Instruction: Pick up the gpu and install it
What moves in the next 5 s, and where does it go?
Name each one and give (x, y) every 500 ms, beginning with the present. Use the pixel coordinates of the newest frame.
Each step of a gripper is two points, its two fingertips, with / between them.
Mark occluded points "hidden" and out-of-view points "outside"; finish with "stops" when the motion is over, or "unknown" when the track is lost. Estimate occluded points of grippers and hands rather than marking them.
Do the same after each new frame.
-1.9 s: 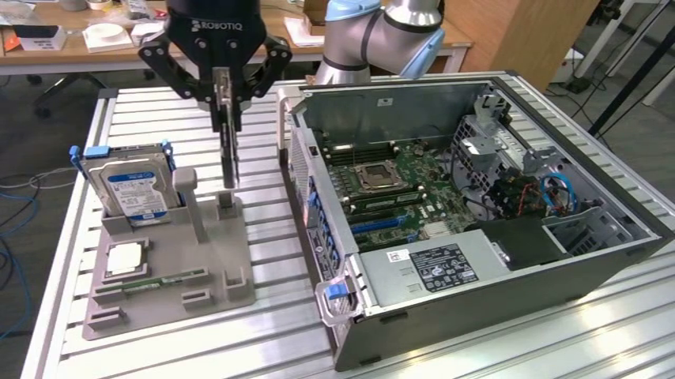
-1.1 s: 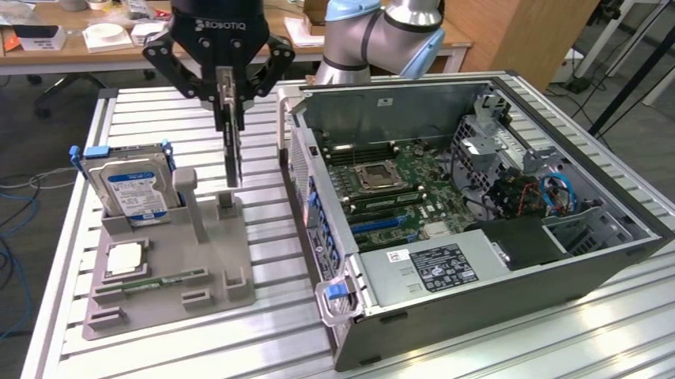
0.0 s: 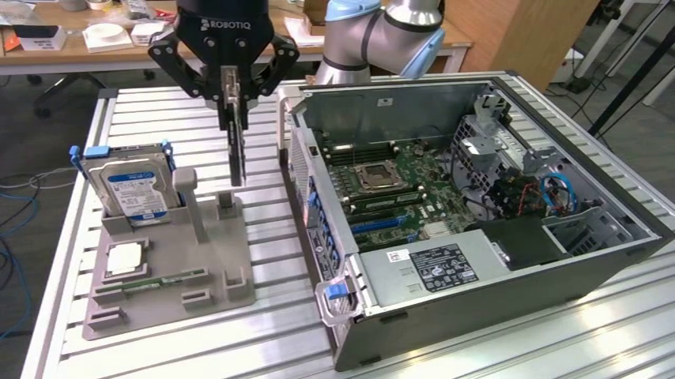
graphics card: (234, 125) (238, 125) (242, 125) (247, 124) (252, 124) (257, 123) (263, 123) (268, 122) (273, 122) (278, 121) (283, 121)
gripper: (242, 128)/(226, 128) (244, 127)/(229, 128) (249, 127)/(233, 127) (253, 126)/(238, 127) (258, 126)/(243, 126) (263, 125)/(248, 126) (267, 125)/(252, 125) (272, 124)/(257, 125) (276, 124)/(262, 125) (281, 124)/(267, 124) (286, 123)/(272, 124)

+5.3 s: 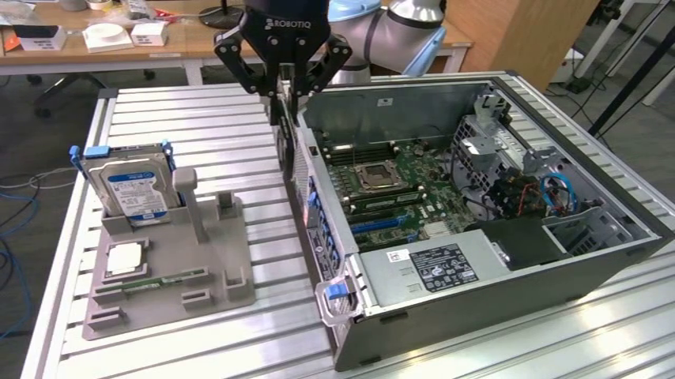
graphics card: (286, 121) (290, 120) (295, 120) (298, 120) (303, 120) (307, 119) (312, 119) (315, 119) (321, 118) (325, 118) (329, 117)
gripper: (288, 123)/(274, 124) (293, 123)/(279, 123) (298, 122)/(283, 123) (302, 122)/(287, 122) (305, 121)/(291, 122) (308, 121)/(294, 122) (312, 121)/(298, 121) (317, 120)/(303, 121) (322, 120)/(308, 120) (326, 120)/(313, 120) (331, 119)/(317, 120)

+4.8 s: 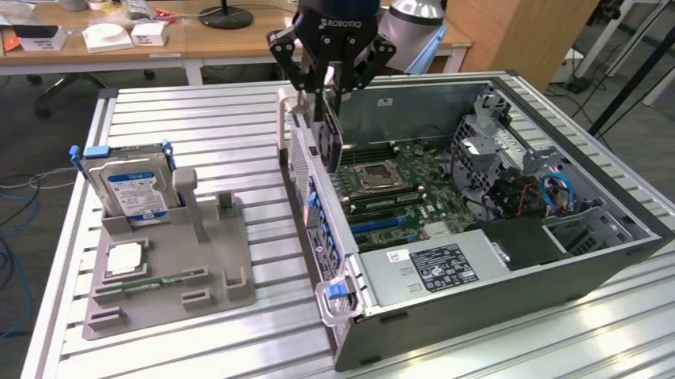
graphics card: (328, 118) (332, 117) (335, 117) (339, 116) (342, 116) (345, 115) (349, 115) (353, 115) (358, 114) (362, 114) (367, 114)
gripper: (329, 119)/(316, 120) (333, 119)/(320, 119) (337, 119)/(324, 119) (341, 118)/(328, 119) (345, 118)/(332, 118) (348, 118)/(335, 118) (352, 117)/(339, 118) (355, 117)/(343, 117) (361, 116)/(348, 117) (366, 116)/(354, 117) (371, 116)/(359, 116)

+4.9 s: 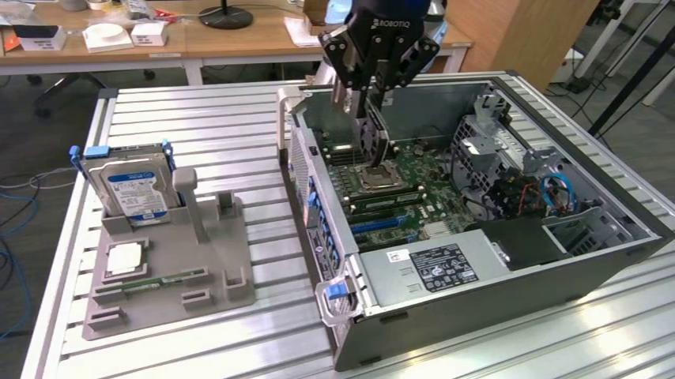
graphics card: (366, 114) (370, 113) (375, 113) (379, 112) (383, 112) (388, 111) (393, 110) (398, 110) (402, 109) (406, 109) (411, 109)
gripper: (370, 116)/(358, 116) (375, 115)/(362, 116) (379, 115)/(367, 115) (384, 114)/(372, 115) (388, 114)/(377, 115) (394, 114)/(382, 114) (398, 113)/(387, 114) (403, 113)/(391, 114) (408, 113)/(396, 113) (412, 112)/(401, 113) (417, 112)/(406, 112)

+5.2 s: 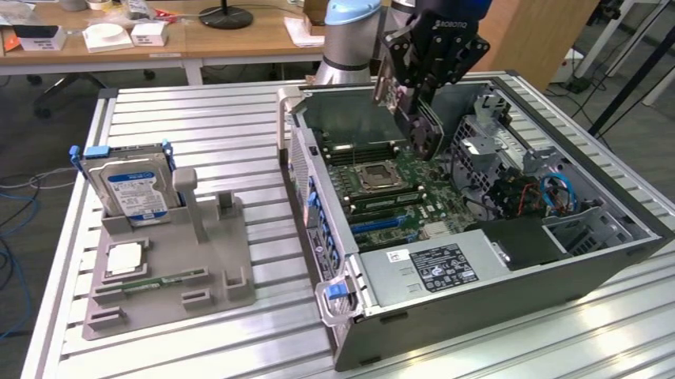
graphics card: (412, 108) (417, 108) (421, 107) (424, 107) (427, 107) (430, 107) (433, 106) stops
gripper: (419, 112)/(408, 112) (423, 111)/(412, 112) (428, 111)/(417, 112) (432, 110)/(421, 111) (436, 110)/(425, 111) (440, 110)/(430, 111) stops

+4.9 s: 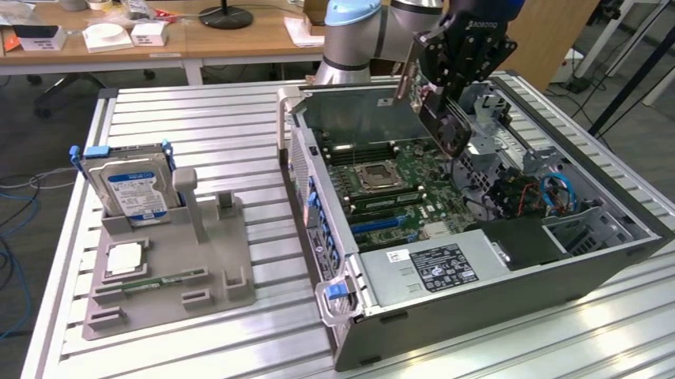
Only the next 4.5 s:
gripper: (445, 109)/(434, 110) (448, 109)/(438, 110) (453, 109)/(442, 110) (456, 108)/(446, 109) stops

